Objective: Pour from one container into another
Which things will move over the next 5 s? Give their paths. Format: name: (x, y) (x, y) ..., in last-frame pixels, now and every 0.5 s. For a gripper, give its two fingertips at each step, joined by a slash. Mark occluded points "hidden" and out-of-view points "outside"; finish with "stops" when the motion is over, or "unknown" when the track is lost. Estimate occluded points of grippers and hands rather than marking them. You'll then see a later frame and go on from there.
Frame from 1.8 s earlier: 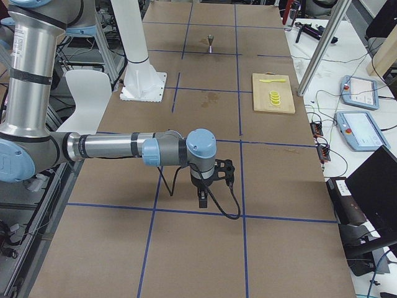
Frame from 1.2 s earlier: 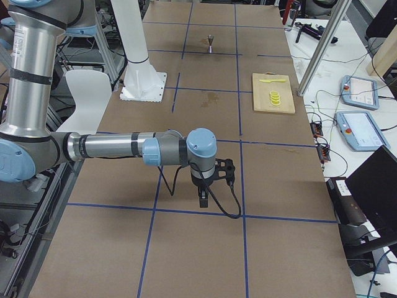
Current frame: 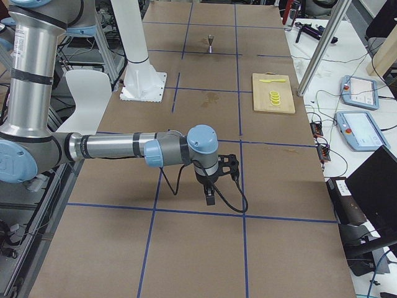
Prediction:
robot's left gripper: outside outside outside outside outside outside/(224, 1) (224, 2)/(216, 5) (223, 2)/(216, 6) (222, 11)/(217, 15) (216, 21)/(213, 26) (212, 30)/(209, 35)

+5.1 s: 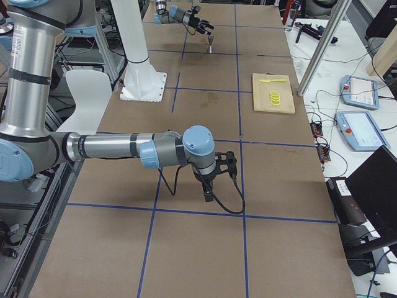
robot's left gripper: (212, 32)/(209, 37) (210, 36)/(208, 41) (210, 39)/(207, 44) (209, 42)/(206, 47) (209, 43)/(206, 49) (209, 44)/(205, 50) (208, 46)/(205, 52) (210, 44)/(207, 50) stops

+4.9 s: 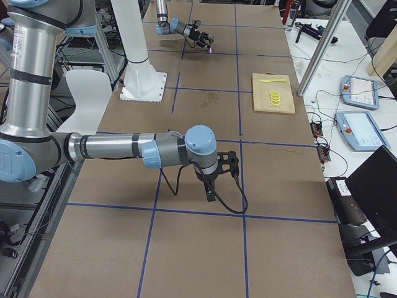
steel jigger: (210, 43) (210, 43) (210, 43) (210, 43) (209, 40) (210, 37) (213, 34) (215, 42) (219, 51) (222, 61) (223, 63)
robot's left gripper: (211, 45)/(209, 51) (212, 46)/(209, 50) (212, 46)/(210, 50) (212, 47)/(211, 49) (211, 45)/(210, 47) (210, 43)/(209, 44) (213, 40)/(211, 41) (215, 47)/(213, 48) (220, 59)/(217, 60) (222, 69)/(219, 70) (222, 71)/(219, 72)
robot's right gripper: (209, 176)/(212, 197) (209, 176)/(212, 197) (209, 176)/(212, 197) (209, 176)/(212, 197) (209, 175)/(212, 197) (209, 175)/(212, 197) (209, 176)/(211, 197) (210, 174)/(212, 196) (210, 174)/(213, 195) (210, 172)/(214, 194) (214, 151)/(215, 172)

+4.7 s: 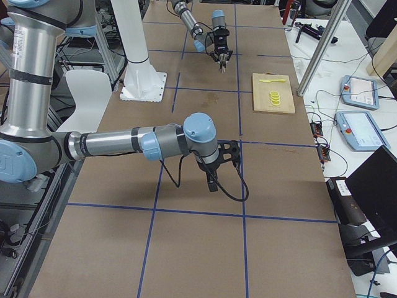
robot's right gripper: (212, 166)/(215, 188) (214, 138)/(214, 158) (216, 124)/(212, 142) (214, 126)/(209, 141) (210, 122)/(206, 137) (210, 124)/(207, 138) (209, 128)/(207, 141) (209, 130)/(207, 143) (208, 131)/(206, 143) (209, 134)/(207, 146) (208, 136)/(206, 148)

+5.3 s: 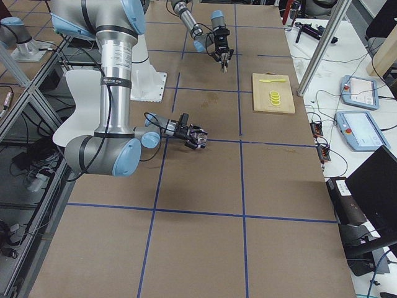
small clear glass cup: (202, 140) (202, 140) (202, 140) (202, 139) (202, 137) (202, 133) (202, 128) (210, 116) (220, 103) (226, 91) (229, 80)
robot's right gripper: (208, 135)/(205, 147) (206, 134)/(204, 146) (206, 136)/(204, 145) (206, 138)/(205, 145) (206, 135)/(205, 142) (207, 131)/(206, 138) (207, 126)/(207, 132) (207, 119)/(209, 125) (218, 106)/(221, 110) (230, 88)/(232, 92) (234, 77)/(237, 80)

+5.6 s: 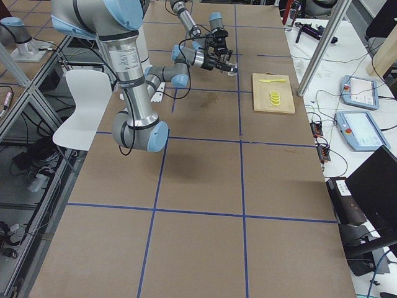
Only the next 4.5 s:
small clear glass cup: (233, 69) (230, 65) (227, 62) (225, 59) (225, 58) stops
robot's right gripper: (234, 70)/(237, 71) (230, 66)/(232, 68) (227, 64)/(230, 64) (225, 61)/(228, 61) (225, 60)/(228, 59) (226, 59)/(228, 58) (226, 59)/(229, 57) (227, 58)/(229, 54) stops

